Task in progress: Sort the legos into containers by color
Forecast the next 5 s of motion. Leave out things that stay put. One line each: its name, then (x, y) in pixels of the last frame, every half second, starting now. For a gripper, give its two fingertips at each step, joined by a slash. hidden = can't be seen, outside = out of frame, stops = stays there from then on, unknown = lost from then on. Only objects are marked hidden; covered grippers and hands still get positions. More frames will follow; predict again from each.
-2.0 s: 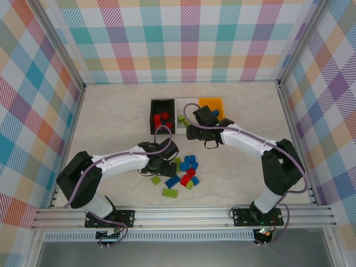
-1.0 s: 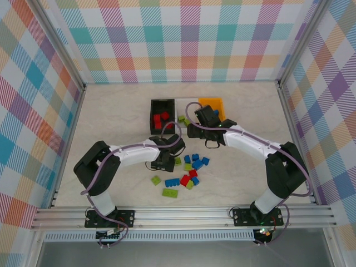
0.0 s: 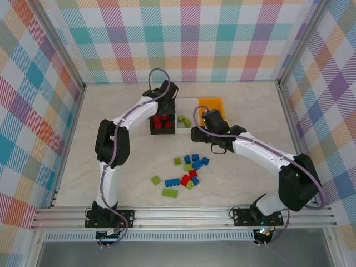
small green brick: (156, 180) (156, 180) (156, 180) hidden hidden hidden hidden (190, 110) hidden hidden hidden
robot's left gripper: (152, 113)/(167, 110) (126, 121)/(146, 112) (100, 148)/(119, 134) (99, 148)/(118, 134) (119, 149)/(138, 139) (147, 159)/(166, 156) (135, 157)/(155, 153) (122, 156)/(143, 150) (121, 157)/(142, 151) (124, 158)/(145, 152) (133, 160)/(153, 156)
robot's right gripper: (195, 134)/(208, 134) (164, 160)/(177, 155) (147, 183)/(157, 174) (155, 177)/(160, 174) (176, 122)/(181, 121) (179, 109)/(190, 109) (176, 131)/(189, 129) (172, 156)/(182, 152) (173, 163)/(180, 159) (177, 141)/(183, 139) (180, 112)/(186, 111)

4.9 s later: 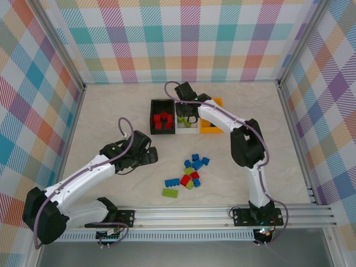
long blue brick: (172, 182) (172, 182) (172, 182) (172, 182) hidden hidden (208, 113) stops
long green brick: (170, 193) (170, 193) (170, 193) (170, 193) (170, 195) (170, 202) (170, 208) (170, 209) (170, 209) (170, 209) hidden
robot's left gripper: (132, 159)/(152, 155) (135, 159)/(155, 157) (115, 153)/(137, 146) (107, 153)/(128, 144) (108, 155)/(129, 146) (114, 156)/(135, 148) (127, 158)/(147, 152) (126, 157)/(147, 151) (113, 147)/(135, 139) (106, 142)/(128, 133) (108, 143)/(129, 134)
robot's right gripper: (180, 111)/(186, 110) (181, 115)/(193, 114) (170, 167)/(179, 159) (166, 184)/(172, 174) (171, 187)/(175, 180) (171, 170)/(173, 167) (204, 112)/(208, 112) (203, 106)/(215, 108) (174, 177)/(183, 167) (169, 214)/(173, 198) (169, 213)/(172, 198)

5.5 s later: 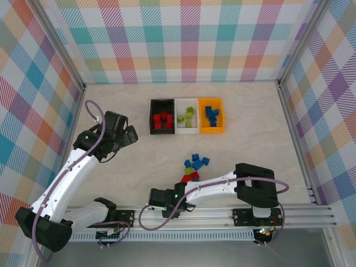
long green brick: hidden (170, 175) (183, 128) (185, 121) (184, 124) (184, 124) hidden (184, 124) stops
small blue brick: (187, 164) hidden (187, 164) (187, 164) (187, 164) (186, 165) (190, 149) (212, 114) (216, 117) stops
robot's left gripper: (108, 143)/(130, 134) (110, 143)/(131, 135) (124, 149)/(144, 143) (153, 158)/(172, 157) (175, 160)/(190, 162) (182, 162)/(190, 163) (182, 158)/(186, 158) (200, 111)/(204, 111) (199, 111)/(215, 109) (156, 124)/(177, 118) (137, 152)/(157, 146)
robot's right gripper: (168, 211)/(169, 204) (169, 176)/(172, 171) (180, 113)/(185, 112) (181, 110)/(194, 109) (198, 122)/(212, 122) (204, 122)/(218, 122) (210, 123)/(224, 124) (220, 127)/(234, 130) (217, 131)/(231, 133) (191, 150)/(204, 148) (190, 157)/(200, 155)

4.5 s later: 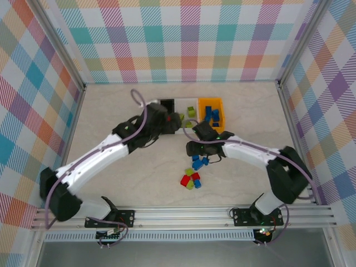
small blue brick: (195, 157) hidden hidden hidden hidden (210, 114) stops
medium blue brick: (197, 165) (197, 165) (196, 165) (196, 165) (196, 165) (196, 165) (196, 165) (189, 158) (186, 152) (184, 152) (181, 153)
small blue brick: (205, 161) (205, 162) (203, 162) (203, 162) (203, 162) (203, 162) hidden hidden (194, 152) hidden hidden
robot's left gripper: (156, 124)/(176, 119) (137, 152)/(157, 146) (136, 152)/(156, 146) (139, 153)/(159, 149) (141, 155)/(161, 151) (141, 153)/(161, 149) (141, 153)/(161, 149) (137, 152)/(157, 148) (135, 153)/(155, 148) stops
robot's right gripper: (191, 150)/(204, 148) (190, 157)/(200, 155) (192, 150)/(198, 149) (207, 105)/(213, 106) (202, 109)/(215, 110) (195, 158)/(210, 157) (201, 164)/(210, 164) (195, 162)/(203, 161) (190, 150)/(202, 149) (190, 151)/(200, 146) (189, 152)/(197, 148)

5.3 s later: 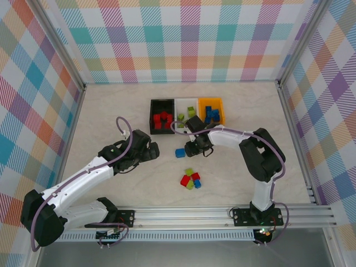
medium blue brick: (180, 153) (180, 153) (180, 153) (180, 153) (181, 151) (187, 144) hidden hidden hidden (212, 122) (212, 122)
robot's left gripper: (133, 154)/(153, 149) (134, 155)/(155, 150) (146, 153)/(165, 150) (166, 147)/(183, 146) (174, 152)/(185, 153) (188, 132)/(197, 132) (207, 112)/(217, 111) (190, 112)/(210, 110) (132, 139)/(153, 132) (118, 150)/(139, 142) (112, 150)/(133, 141)
robot's right gripper: (189, 153)/(197, 150) (195, 141)/(201, 139) (207, 112)/(215, 113) (207, 108)/(221, 110) (213, 117)/(227, 119) (224, 122)/(238, 126) (229, 123)/(244, 128) (217, 130)/(231, 133) (183, 182)/(194, 174) (179, 185)/(186, 177) (177, 186)/(186, 176)

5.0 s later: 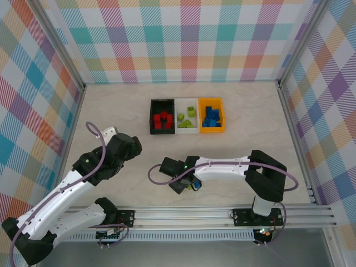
small green brick: hidden hidden hidden (189, 172) (189, 172) (189, 172) (189, 172) hidden hidden hidden (192, 118)
robot's left gripper: (112, 150)/(133, 142) (106, 146)/(128, 137) (108, 147)/(130, 138) (121, 154)/(142, 147) stops
robot's right gripper: (177, 186)/(186, 176) (179, 184)/(185, 178) (173, 146)/(180, 142) (160, 107)/(166, 105) (163, 115)/(176, 111) (188, 168)/(202, 163) (182, 171)/(193, 166) (186, 171)/(191, 168) (184, 112)/(190, 111) (181, 119)/(195, 117) (198, 180)/(208, 175)

